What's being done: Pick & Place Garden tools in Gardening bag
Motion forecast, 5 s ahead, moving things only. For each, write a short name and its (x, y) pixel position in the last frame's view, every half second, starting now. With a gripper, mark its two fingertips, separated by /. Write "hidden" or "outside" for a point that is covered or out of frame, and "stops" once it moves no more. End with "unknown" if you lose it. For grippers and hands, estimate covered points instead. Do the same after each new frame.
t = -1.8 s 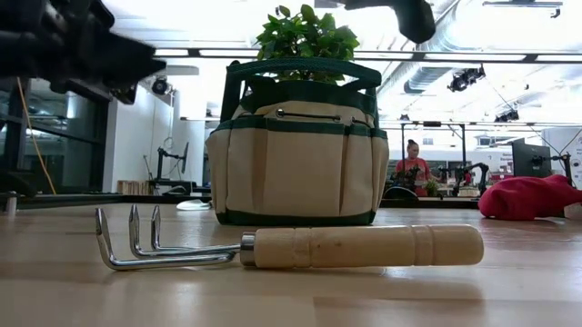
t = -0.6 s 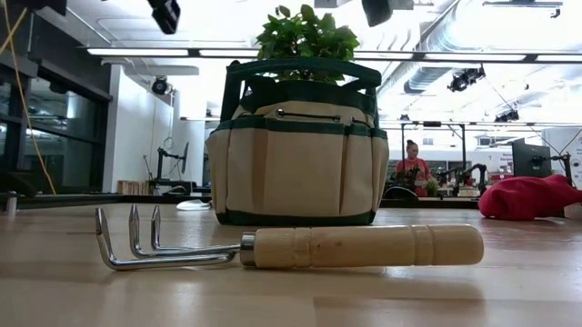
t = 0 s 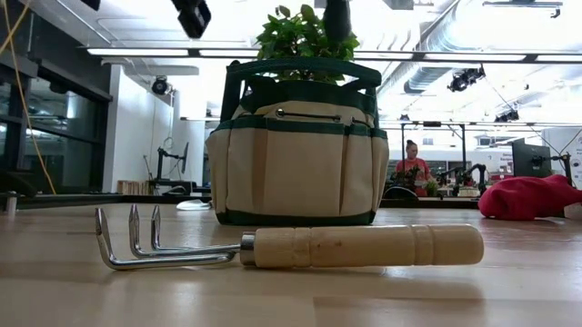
narrow trowel with wooden handle: hidden hidden hidden hidden (215, 2) (221, 8) (226, 28) (228, 35) (226, 24) (224, 18) (242, 0)
robot's left gripper: outside outside (253, 8)/outside (252, 2)/outside outside outside (253, 16)/(249, 6) (255, 8)/(252, 1) outside outside outside
robot's right gripper: outside outside outside outside outside outside (282, 17)/outside (331, 23)/(353, 6) (329, 13)/(358, 11) outside (392, 10)/(410, 26)

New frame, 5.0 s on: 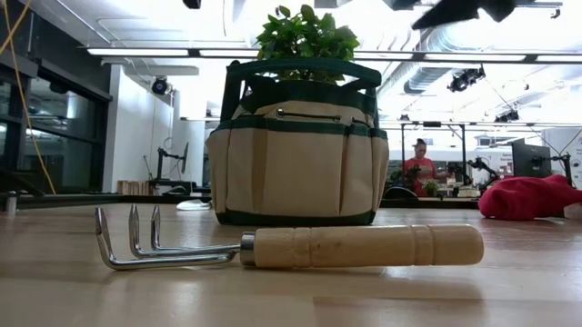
narrow trowel with wooden handle: (242, 0) (293, 0) (297, 8) (331, 43) (335, 47) (333, 54) (332, 45) (327, 63) (325, 69) (323, 75) (321, 80)
robot's left gripper: outside outside outside outside (336, 13)/(347, 11) (336, 22)/(347, 22) (339, 14)/(349, 15) (337, 31)/(347, 32) (334, 41)/(344, 43) (331, 50)/(341, 52) (328, 50)/(343, 53)
robot's right gripper: (392, 10)/(410, 26) (413, 47)/(431, 63) (417, 54)/(433, 72) (425, 54)/(439, 75) (429, 49)/(442, 71) (430, 50)/(443, 72) (430, 50)/(443, 72) (432, 52)/(444, 73) stops

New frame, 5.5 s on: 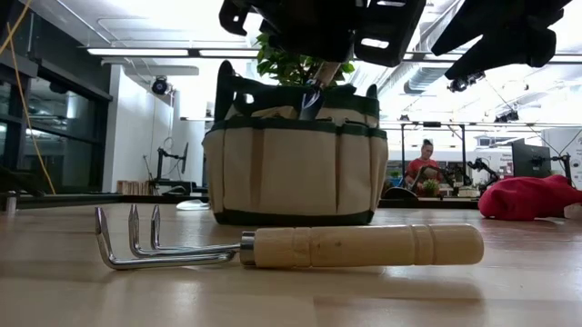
narrow trowel with wooden handle: (317, 85) (319, 118) stops
robot's left gripper: (331, 51)/(340, 53) (322, 48)/(349, 55) (320, 31)/(348, 38) outside outside outside (202, 22)/(219, 25) (196, 55)/(211, 63) (158, 103)/(173, 108) (185, 153)/(198, 150) (196, 162)/(209, 157)
robot's right gripper: (434, 54)/(446, 75) (434, 54)/(446, 75) (436, 55)/(447, 77) (451, 49)/(458, 72) (454, 47)/(460, 71) (456, 49)/(461, 72) (455, 48)/(461, 72) (459, 47)/(464, 73) (457, 45)/(463, 72) stops

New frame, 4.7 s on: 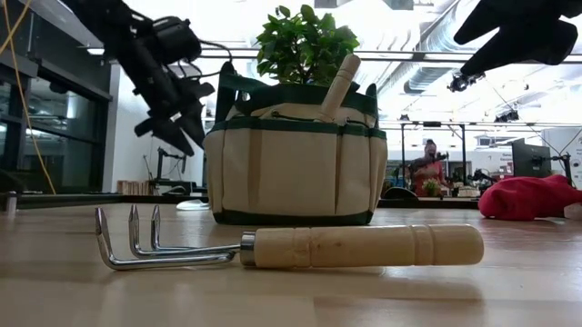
robot's left gripper: (193, 153)/(205, 147) (203, 170)/(215, 167) (215, 183)/(226, 182) (215, 195)/(226, 195) (223, 190)/(233, 190) (232, 181)/(240, 183) (231, 187)/(238, 190) (233, 188)/(240, 191) (232, 202)/(238, 205) (230, 203)/(235, 206) (229, 205)/(231, 206)

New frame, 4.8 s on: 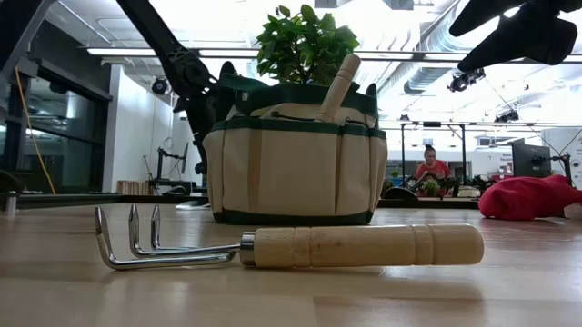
wide trowel with wooden handle: (216, 203) (212, 201) (208, 179) (198, 148) (183, 122) (183, 101) (183, 81) (191, 61) (225, 45) (286, 45) (313, 41)
robot's left gripper: (229, 205)/(232, 206) (229, 205)/(231, 206) (220, 180)/(223, 181) (218, 141)/(221, 142) (203, 117)/(206, 117) (196, 71)/(201, 70) (197, 59)/(202, 57) (198, 47)/(204, 43) (239, 21)/(246, 16) (300, 31)/(308, 28) (323, 25)/(331, 21)
robot's right gripper: (452, 35)/(459, 67) (455, 36)/(461, 68) (460, 39)/(465, 71) (462, 42)/(467, 73) (463, 45)/(466, 74) (463, 45)/(466, 73) (458, 43)/(462, 71) stops

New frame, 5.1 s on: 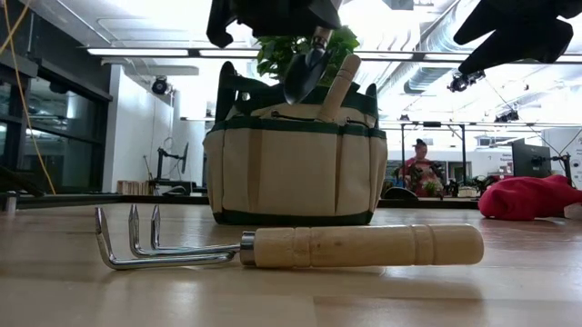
narrow trowel with wooden handle: (322, 119) (322, 119) (320, 121) (319, 125) (321, 125) (322, 125) (320, 125) (313, 125) stops
wide trowel with wooden handle: (316, 40) (325, 49) (314, 68) (305, 91) (303, 99) (301, 104) (296, 108) (282, 111) stops
robot's left gripper: (325, 27)/(333, 23) (331, 37)/(339, 34) (322, 43)/(330, 40) (310, 80)/(319, 80) (304, 81)/(321, 81) (301, 80)/(323, 80) (317, 49)/(339, 50) (324, 50)/(328, 50) (316, 47)/(329, 48) (303, 18)/(323, 20) (309, 4)/(309, 4)
robot's right gripper: (456, 43)/(460, 69) (456, 43)/(460, 69) (456, 43)/(460, 69) (456, 43)/(460, 70) (457, 43)/(460, 70) (457, 43)/(461, 70) (457, 43)/(461, 70) (457, 43)/(461, 70) (457, 43)/(461, 70) (458, 43)/(461, 70) (471, 36)/(471, 65)

